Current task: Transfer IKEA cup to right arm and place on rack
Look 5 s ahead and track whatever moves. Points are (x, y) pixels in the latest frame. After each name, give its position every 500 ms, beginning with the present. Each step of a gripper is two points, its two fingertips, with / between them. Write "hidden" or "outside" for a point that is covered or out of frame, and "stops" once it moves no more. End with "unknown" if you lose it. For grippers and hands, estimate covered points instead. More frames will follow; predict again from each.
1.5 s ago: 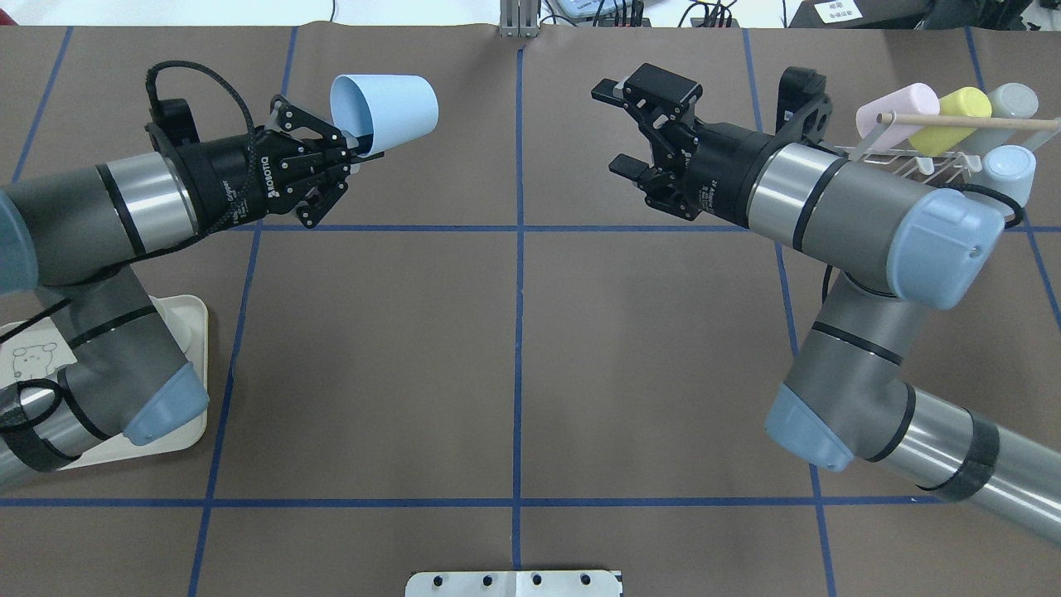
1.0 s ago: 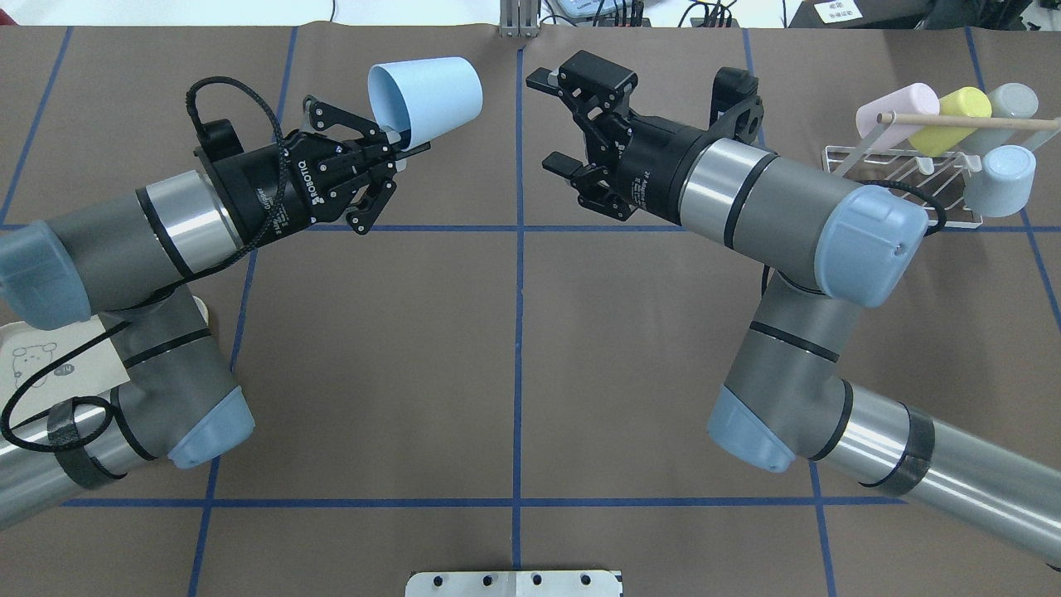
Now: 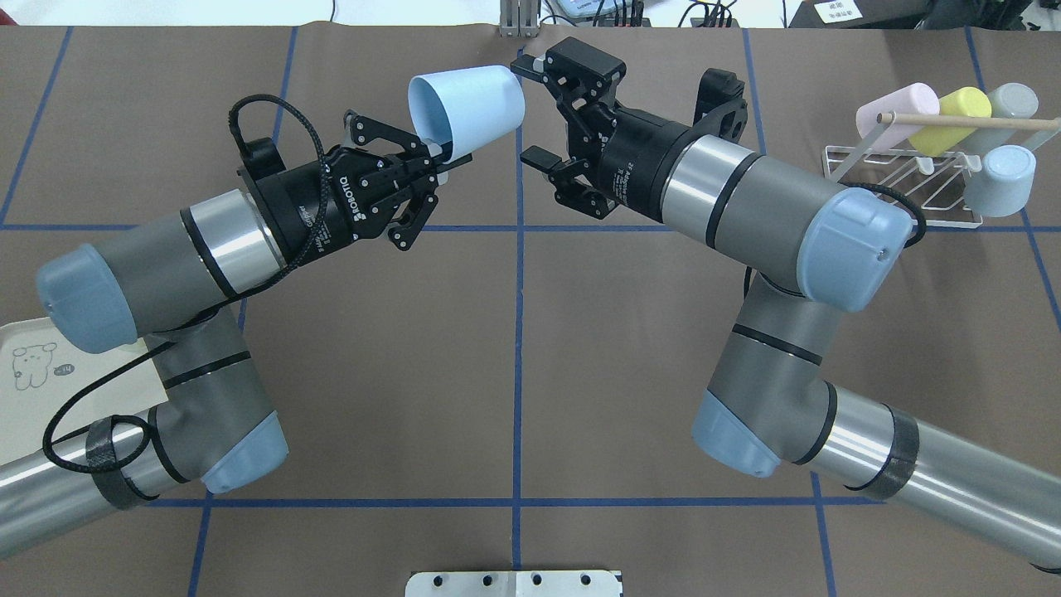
light blue cup: (467, 108) (482, 113) (496, 118) (507, 122) (506, 123) (530, 103) (611, 73) (718, 54) (862, 72) (988, 94) (990, 125)
robot's left gripper: (465, 148)/(464, 145) (487, 158)/(486, 155) (501, 157)/(500, 155) (510, 159)/(509, 156) (509, 163)/(508, 157) (499, 191)/(488, 129) (451, 208)/(444, 137) (348, 183)/(368, 126) (233, 158)/(270, 115) (195, 158)/(234, 117) (193, 161)/(232, 120)
robot's right gripper: (518, 69)/(526, 150) (515, 74)/(524, 155) (512, 77)/(521, 158) (510, 80)/(519, 155) (509, 85)/(517, 145) (533, 64)/(538, 124) (602, 45)/(618, 90) (693, 27)/(734, 55) (860, 39)/(913, 55) (957, 83)/(1015, 94) (959, 115)/(1014, 125)

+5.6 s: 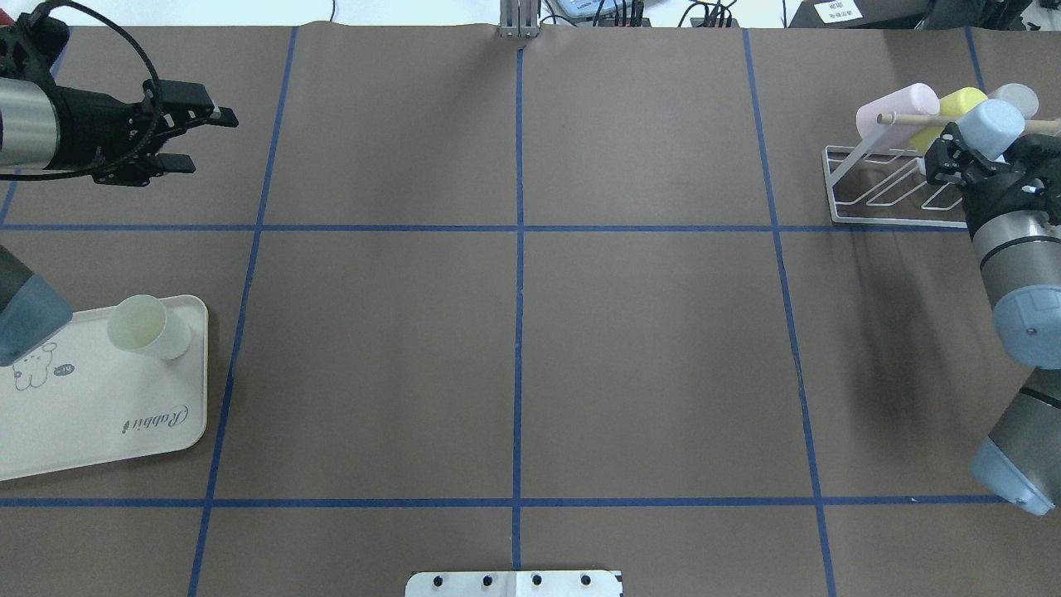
light blue cup: (980, 139) (985, 139) (988, 138) (991, 138) (987, 142) (981, 145) (984, 148) (989, 150) (995, 152) (957, 177) (955, 179)
robot's right gripper: (951, 127)/(1004, 136) (956, 129)/(1009, 137) (956, 129)/(1010, 138) (961, 127)/(1015, 136) (959, 131)/(1013, 139) (954, 135)/(1007, 143) (953, 137)/(1005, 145) (964, 140)/(1017, 148) (967, 139)/(1030, 148) (982, 123)/(1058, 133) (987, 79)/outside

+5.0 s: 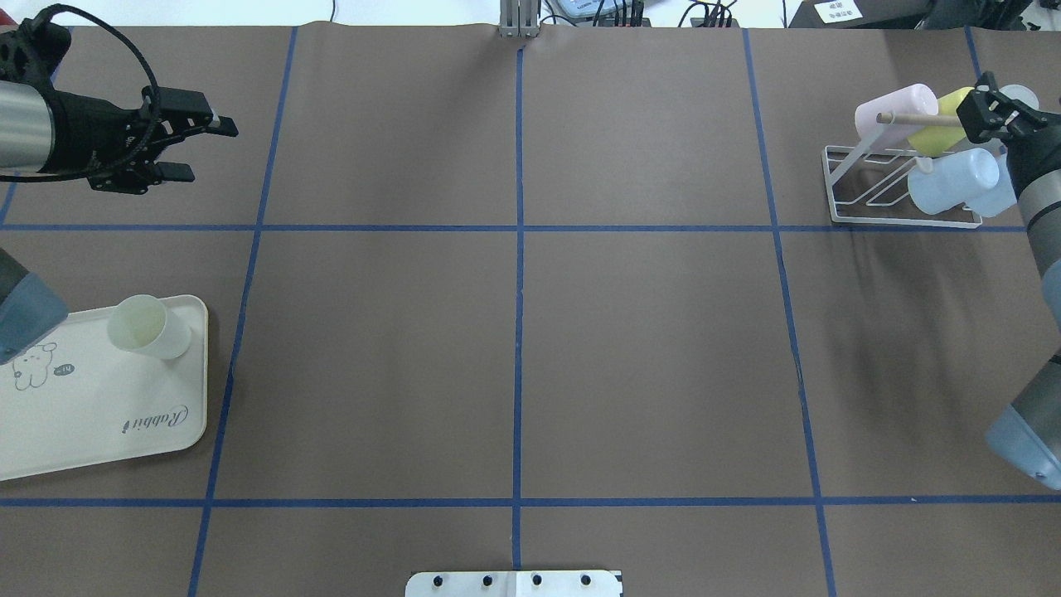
white cup: (149, 327) (149, 327) (149, 327) (149, 327) (149, 327) (137, 319) (95, 292) (129, 186) (215, 110) (309, 94) (357, 104)
robot's left gripper: (191, 171)/(231, 131) (96, 175)/(144, 146) (33, 255)/(89, 239) (74, 317)/(131, 307) (82, 342)/(139, 334) (111, 344)/(128, 342) (74, 314)/(76, 313) (85, 207)/(86, 206) (191, 133)/(192, 131) (320, 131)/(320, 129) (357, 140)/(356, 138)
robot's right gripper: (986, 78)/outside (928, 67)/(998, 79) (827, 90)/(879, 112) (778, 105)/(821, 136) (770, 111)/(812, 143) (768, 115)/(810, 146) (762, 122)/(805, 152) (730, 122)/(770, 157) (688, 102)/(716, 153) (642, 92)/(658, 155) (563, 107)/(578, 173)

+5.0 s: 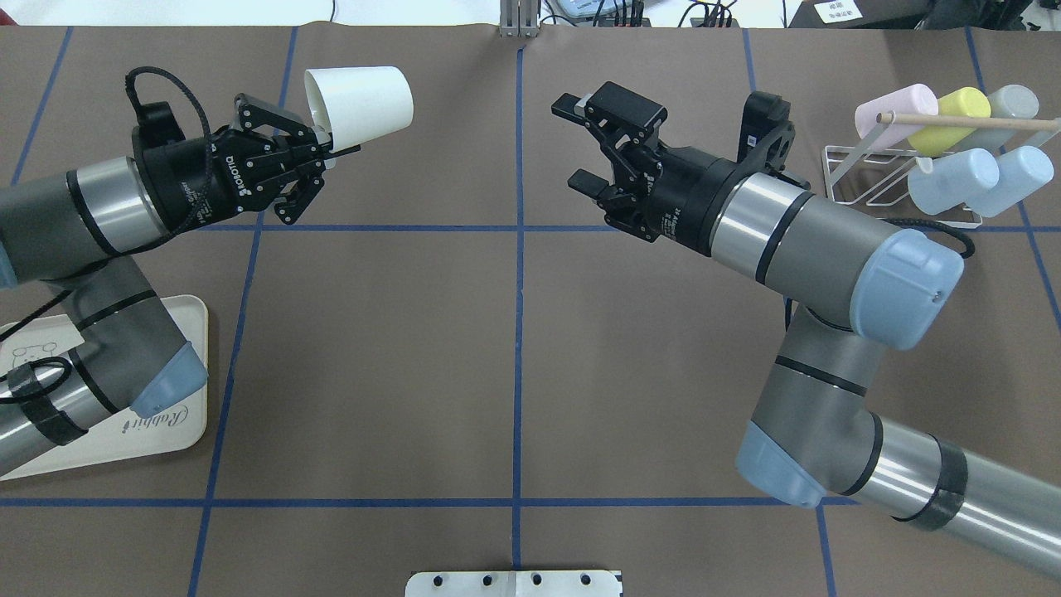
white cup: (358, 104) (387, 120) (410, 126) (439, 132) (469, 137) (480, 139) (497, 146) (512, 158) (516, 167) stops
robot's left gripper: (357, 140)/(357, 138) (395, 157)/(394, 155) (424, 163)/(423, 161) (445, 169)/(444, 167) (475, 171)/(474, 169) (491, 173)/(490, 171) (499, 179)/(498, 177) (515, 194)/(514, 192) (523, 205)/(522, 203) stops
robot's right gripper: (561, 107)/(576, 174) (514, 106)/(527, 180) (514, 100)/(525, 175) (523, 103)/(534, 174) (520, 113)/(533, 180) (520, 113)/(533, 180) (520, 113)/(533, 180) (519, 115)/(533, 181) (516, 113)/(531, 179) (521, 107)/(534, 173) (521, 107)/(532, 164)

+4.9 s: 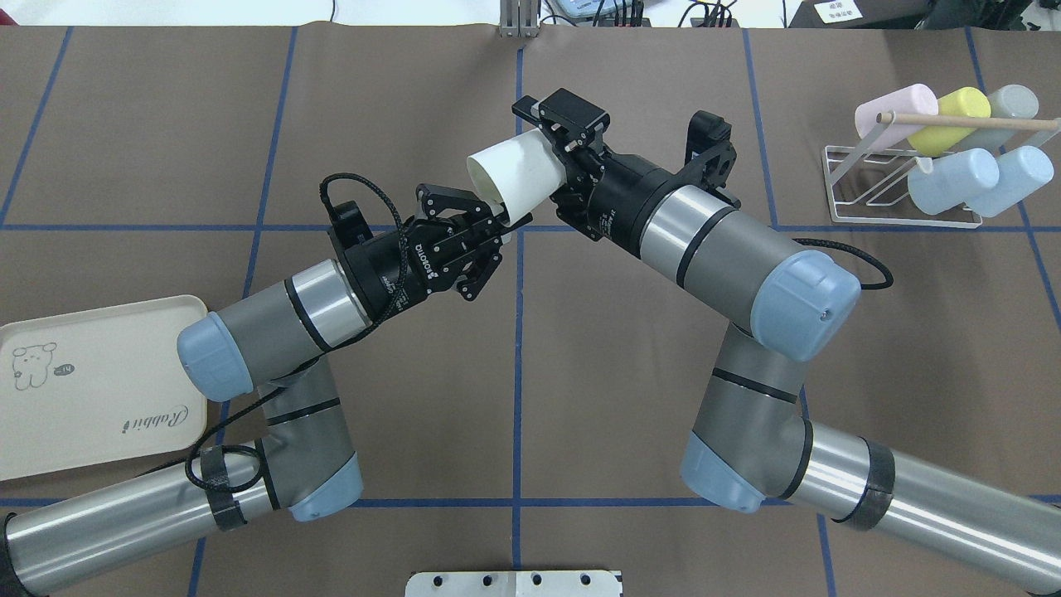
white cup: (517, 174) (530, 146) (583, 91) (685, 31) (829, 34) (950, 74) (943, 120) (941, 145) stops
robot's left gripper: (526, 206)/(525, 203) (522, 226)/(505, 170) (507, 231)/(487, 165) (443, 204)/(436, 148) (333, 170)/(351, 127) (279, 175)/(303, 139) (272, 180)/(296, 144) stops
robot's right gripper: (521, 107)/(534, 169) (535, 90)/(542, 138) (590, 31)/(596, 80) outside/(733, 1) outside (964, 29)/(1011, 46) (933, 89)/(980, 102) (935, 100)/(982, 112) (933, 103)/(981, 115) (939, 99)/(987, 111) (930, 100)/(978, 112)

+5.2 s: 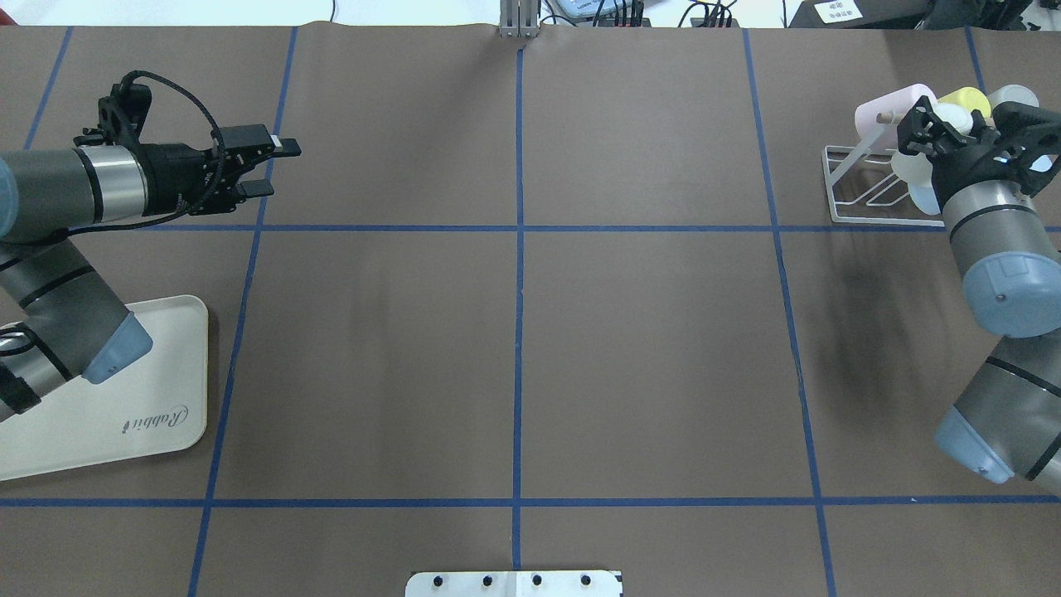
white cup: (932, 143) (908, 172) (894, 182) stops
robot's left gripper: (273, 185)/(298, 149) (273, 185)/(298, 150) (272, 182)/(296, 147) (211, 151)/(240, 119) (54, 108)/(104, 100) outside outside outside outside outside outside
robot's right gripper: (923, 101)/(969, 113) (913, 108)/(961, 120) (901, 109)/(966, 124) (926, 93)/(995, 104) (1028, 95)/outside outside outside outside outside outside outside

